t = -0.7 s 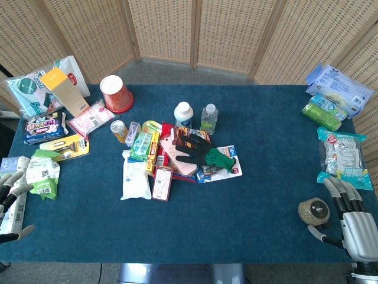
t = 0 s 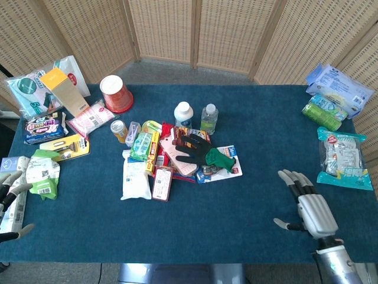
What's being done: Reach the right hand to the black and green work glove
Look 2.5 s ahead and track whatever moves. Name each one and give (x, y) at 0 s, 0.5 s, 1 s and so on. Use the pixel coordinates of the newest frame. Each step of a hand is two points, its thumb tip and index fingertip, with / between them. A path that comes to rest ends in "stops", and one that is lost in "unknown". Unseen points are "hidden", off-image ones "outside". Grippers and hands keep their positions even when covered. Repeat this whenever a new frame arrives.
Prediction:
left robot hand: (33, 225)/(32, 185) (30, 222)/(28, 182) (30, 220)/(28, 180) (29, 218)/(27, 179) (31, 218)/(28, 179) (33, 220)/(31, 180)
right robot hand: (274, 220)/(279, 172) (230, 196)/(229, 153) (217, 173)/(216, 132) (209, 172)/(211, 137) (210, 168)/(212, 143) (216, 165)/(220, 142)

